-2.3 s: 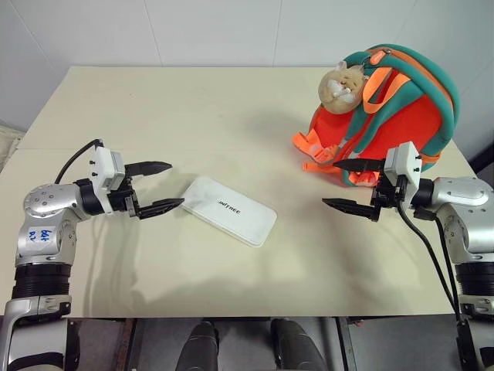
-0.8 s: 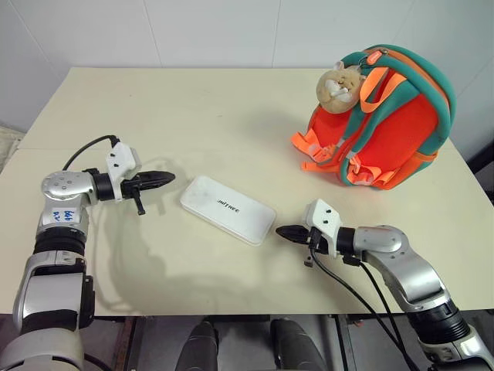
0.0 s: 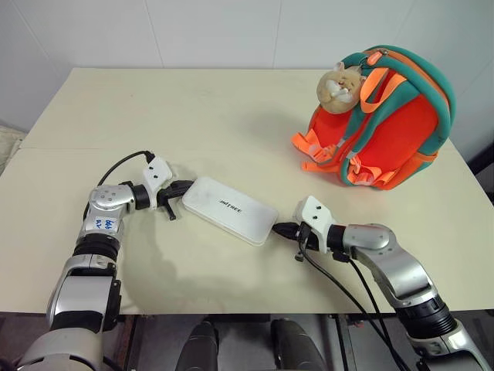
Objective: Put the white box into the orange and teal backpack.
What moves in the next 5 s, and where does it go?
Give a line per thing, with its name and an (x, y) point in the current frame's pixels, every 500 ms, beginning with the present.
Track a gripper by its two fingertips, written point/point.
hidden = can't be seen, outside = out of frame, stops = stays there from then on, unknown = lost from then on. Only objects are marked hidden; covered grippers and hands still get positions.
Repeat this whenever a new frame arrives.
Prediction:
white box: (230, 211) (239, 213) (242, 214) (239, 214) (238, 215) (239, 215) (243, 216) (247, 217) stops
left gripper: (193, 182)/(194, 184) (195, 204)/(195, 207) (193, 215)/(193, 217) (182, 209)/(187, 216) (183, 209)/(191, 213) (192, 214)/(201, 211) (199, 214)/(210, 211) (205, 215)/(216, 211) (208, 216)/(219, 213) (213, 217)/(223, 214) (218, 217)/(228, 215)
right gripper: (272, 226)/(272, 228) (283, 216)/(283, 218) (289, 209)/(289, 211) (301, 202)/(295, 216) (306, 200)/(295, 223) (296, 209)/(285, 230) (293, 211)/(282, 233) (294, 210)/(283, 232) (297, 211)/(286, 233) (296, 214)/(285, 236) (295, 218)/(284, 240)

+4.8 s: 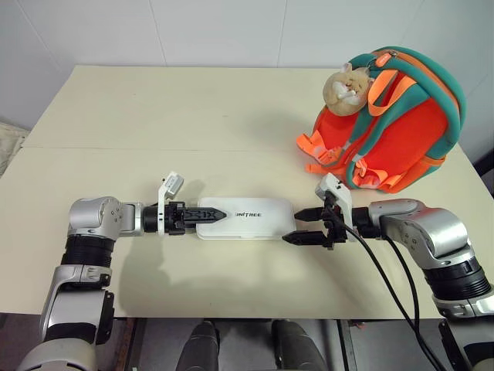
white box: (246, 218) (246, 216) (243, 213) (228, 206) (232, 207) (228, 206) (200, 196) (194, 187) (195, 174) (196, 161) (209, 161)
orange and teal backpack: (389, 123) (388, 122) (385, 121) (385, 121) (383, 115) (372, 117) (323, 139) (325, 164) (331, 178) (336, 192) (338, 197)
plush hamster keychain: (346, 91) (344, 91) (342, 90) (342, 90) (340, 73) (322, 78) (274, 104) (279, 141) (288, 163) (297, 185) (308, 200)
left gripper: (218, 217)/(227, 215) (215, 217)/(224, 215) (210, 216)/(218, 214) (197, 213)/(205, 209) (201, 214)/(208, 211) (198, 214)/(205, 211) (171, 206)/(178, 202) (161, 200)/(168, 196) (158, 191)/(165, 187) (156, 182)/(162, 178) (161, 178)/(168, 176)
right gripper: (293, 216)/(282, 237) (300, 214)/(288, 236) (307, 206)/(295, 228) (371, 152)/(345, 166) (326, 130)/(322, 126) (320, 133)/(317, 130) (301, 155)/(293, 152) (315, 192)/(308, 191) (326, 216)/(320, 216) (337, 240)/(331, 241) (334, 243)/(328, 245)

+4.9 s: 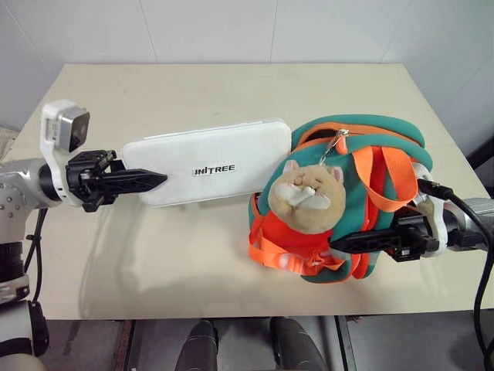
white box: (207, 162) (217, 155) (242, 172) hidden hidden hidden hidden hidden hidden hidden hidden
orange and teal backpack: (338, 197) (337, 199) (337, 198) (337, 201) (341, 202) (335, 204) (333, 202) (332, 201) (331, 199) stops
plush hamster keychain: (306, 198) (314, 206) (301, 201) (296, 201) (291, 197) (283, 205) (281, 200) (281, 198) (288, 196) (286, 194) (237, 182)
left gripper: (161, 180)/(168, 177) (165, 172)/(172, 171) (206, 160)/(208, 178) (255, 167)/(255, 186) (301, 173)/(299, 192) (286, 179)/(281, 203) (244, 153)/(235, 192) (248, 153)/(232, 198) (277, 163)/(269, 205) (276, 171)/(278, 197) (228, 161)/(230, 182)
right gripper: (334, 243)/(329, 245) (331, 243)/(326, 245) (329, 242)/(323, 244) (324, 248)/(319, 250) (320, 250)/(315, 253) (317, 251)/(311, 254) (314, 248)/(308, 251) (312, 246)/(307, 248) (309, 243)/(304, 245) stops

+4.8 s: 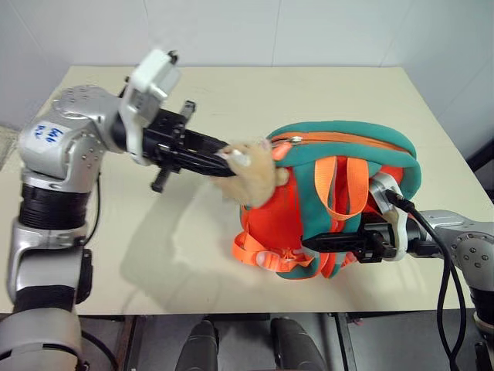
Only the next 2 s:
plush hamster keychain: (247, 174) (223, 194) (223, 211) (226, 217) (229, 219)
left gripper: (234, 149)/(236, 175) (218, 178)/(222, 193) (217, 196)/(220, 213) (207, 194)/(210, 221) (194, 188)/(198, 225)
right gripper: (306, 241)/(301, 243) (306, 243)/(301, 245) (306, 229)/(301, 230) (345, 214)/(333, 229) (392, 199)/(372, 230)

